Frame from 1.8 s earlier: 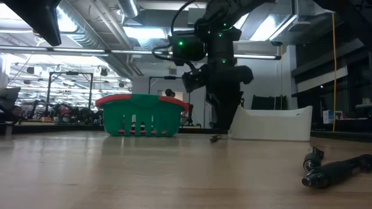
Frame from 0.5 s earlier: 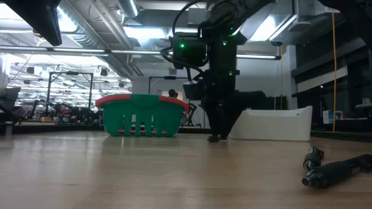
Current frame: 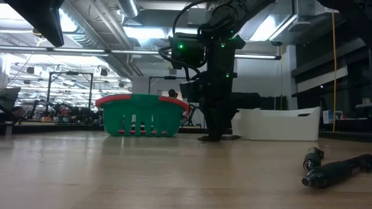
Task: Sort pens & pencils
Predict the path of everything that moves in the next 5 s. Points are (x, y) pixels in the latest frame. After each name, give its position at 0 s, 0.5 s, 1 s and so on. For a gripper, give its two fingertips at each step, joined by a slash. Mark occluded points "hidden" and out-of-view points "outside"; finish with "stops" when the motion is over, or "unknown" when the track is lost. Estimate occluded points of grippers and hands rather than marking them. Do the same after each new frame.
black pen: (220, 138) (198, 138) (193, 125) (204, 102) (219, 91) (213, 119) (197, 138) (191, 138) stops
robot's left gripper: (61, 46)/(59, 47) (61, 46)/(60, 47) (62, 46)/(60, 47) (61, 45)/(59, 46) (56, 43)/(54, 44) (52, 41)/(50, 42) (49, 40)/(46, 40) (51, 39)/(48, 40) (47, 53)/(45, 55) (48, 60)/(46, 62) (49, 60)/(46, 62)
robot's right gripper: (215, 142)/(211, 140) (189, 139)/(187, 138) (186, 137)/(184, 136) (189, 96)/(188, 95) (213, 95)/(212, 94) (217, 82)/(216, 82) (207, 73)/(206, 73) (188, 96)/(188, 99) (183, 109)/(186, 112) (184, 125)/(189, 126) (186, 135)/(191, 135)

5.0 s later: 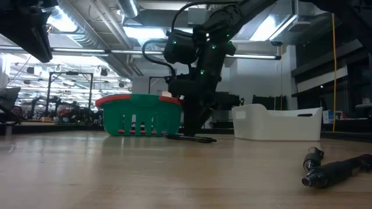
black pen: (191, 138) (166, 138) (165, 138) (164, 138) (164, 138) (164, 138) (164, 138) (165, 138) (166, 138) (171, 139) (175, 138)
robot's right gripper: (186, 135)/(191, 135) (188, 139)/(193, 139) (192, 140)/(196, 139) (171, 110)/(169, 108) (165, 110)/(163, 108) (161, 122)/(158, 120) (161, 126)/(157, 124) (158, 133)/(155, 131) (157, 138)/(154, 136) (157, 137)/(156, 137) (162, 138)/(160, 139)

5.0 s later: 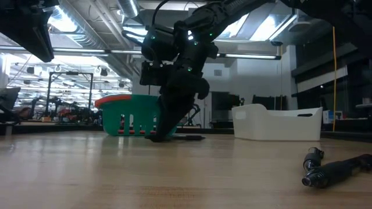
black pen: (175, 138) (179, 139) (178, 140) (178, 140) (178, 140) (178, 142) (178, 142) (178, 142) (178, 142) (185, 140) (192, 137)
robot's right gripper: (162, 138)/(160, 139) (165, 142)/(163, 142) (165, 150)/(165, 150) (160, 150)/(160, 150) (163, 130)/(163, 129) (174, 128)/(173, 128) (185, 131)/(185, 131) (182, 147)/(181, 147) (183, 157)/(183, 156) (184, 157)/(184, 157) (184, 145)/(184, 145)

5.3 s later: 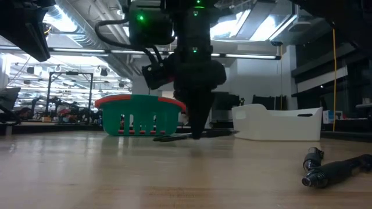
black pen: (196, 135) (202, 117) (211, 96) (241, 76) (270, 93) hidden hidden hidden hidden hidden hidden
robot's left gripper: (46, 59)/(43, 61) (46, 59)/(43, 61) (44, 59)/(40, 60) (40, 58)/(37, 59) (39, 57)/(36, 58) (50, 61)/(47, 62) (50, 61)/(48, 62) (57, 59)/(54, 60) (146, 51)/(145, 48) (229, 86)/(231, 81) (282, 126)/(288, 125)
robot's right gripper: (198, 138)/(197, 138) (206, 134)/(206, 134) (213, 98)/(213, 98) (235, 74)/(235, 74) (265, 94)/(265, 94) (271, 118)/(271, 118) (268, 116)/(269, 114) (257, 65)/(258, 66) outside outside outside

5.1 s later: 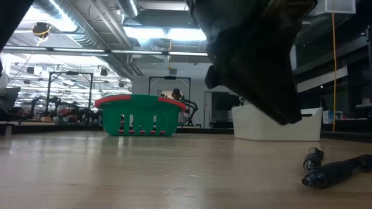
robot's left gripper: (288, 123)/(294, 121) (322, 102)/(331, 99) (269, 140)/(274, 141) (184, 105)/(184, 108) (135, 51)/(134, 54) (136, 48)/(136, 50) (144, 54)/(144, 56) stops
robot's right gripper: outside outside outside outside (298, 36)/(294, 39) (357, 85)/(344, 90) (351, 152)/(337, 152) outside/(364, 152) outside/(365, 152) outside/(339, 148) outside/(348, 181)

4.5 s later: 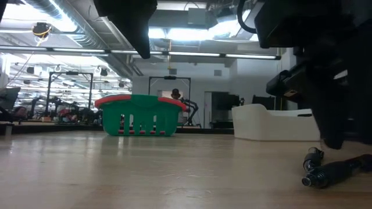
black pen: (341, 171) (341, 171) (340, 171) (337, 171) (319, 165) (314, 163) (313, 161) (317, 143) (307, 120) (260, 139) (259, 139)
black pen: (314, 160) (314, 160) (314, 160) (314, 160) (309, 158) (305, 157) (302, 156) stops
robot's left gripper: (145, 55)/(146, 57) (145, 55)/(145, 57) (145, 54)/(145, 57) (144, 54)/(144, 56) (143, 53)/(143, 55) (143, 53)/(143, 55) (143, 53)/(143, 55) (142, 53)/(142, 55) (135, 65)/(134, 68) (109, 87)/(108, 91) (87, 92)/(86, 95)
robot's right gripper: outside/(339, 148) outside/(348, 181) outside/(342, 186) outside/(339, 185) (363, 191)/(341, 186) (361, 191)/(351, 189) (362, 189)/(355, 187) (341, 139)/(336, 139) (327, 121)/(324, 120) (295, 112)/(294, 112) (269, 118)/(266, 116)

